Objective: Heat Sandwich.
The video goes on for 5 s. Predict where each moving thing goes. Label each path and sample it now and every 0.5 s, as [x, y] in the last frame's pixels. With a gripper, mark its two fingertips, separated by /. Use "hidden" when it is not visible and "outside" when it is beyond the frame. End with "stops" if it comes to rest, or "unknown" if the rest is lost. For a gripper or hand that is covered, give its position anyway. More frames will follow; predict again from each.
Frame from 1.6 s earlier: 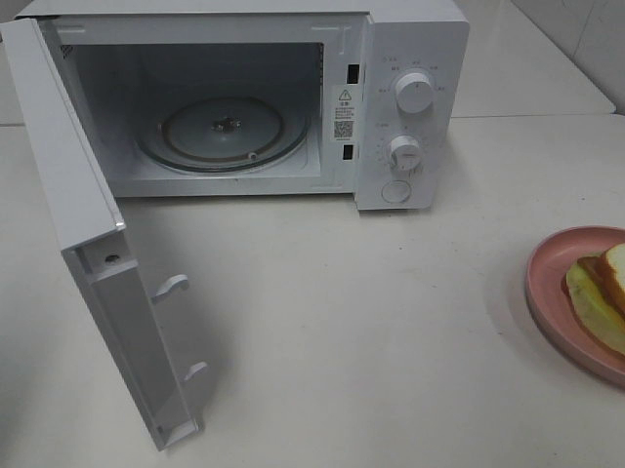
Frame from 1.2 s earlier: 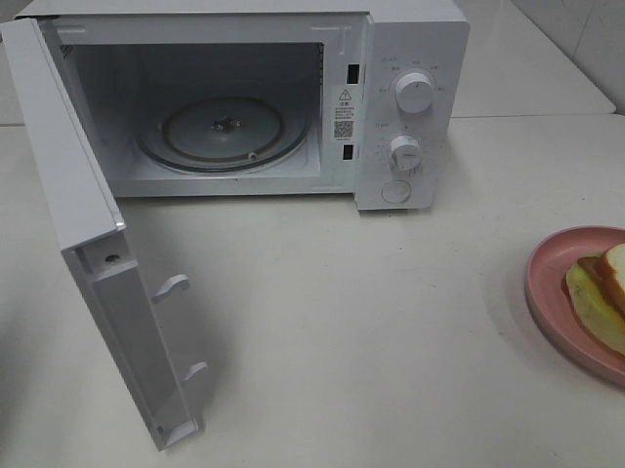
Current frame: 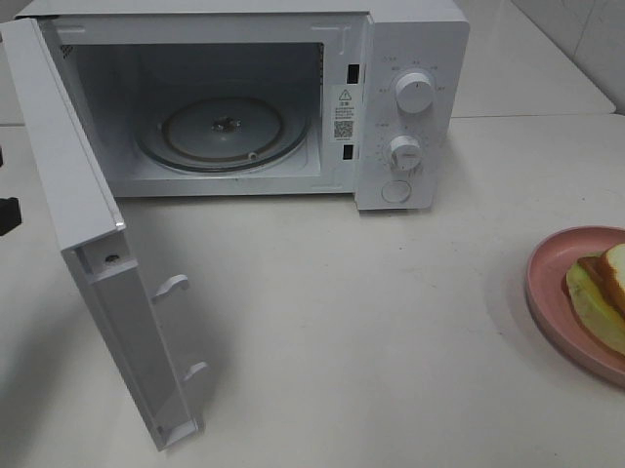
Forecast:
white microwave door: [96, 220] [159, 191] [184, 155] [203, 126] [203, 122] [203, 119] stops
left gripper: [19, 212]/[1, 156] [100, 207]/[90, 145] [185, 180]/[165, 127] [264, 155]/[234, 110] [322, 133]/[282, 96] [346, 131]/[304, 95] [369, 129]/[325, 95] [362, 125]/[317, 91] [341, 164]/[292, 127] [327, 232]/[302, 200] [185, 254]/[156, 198]

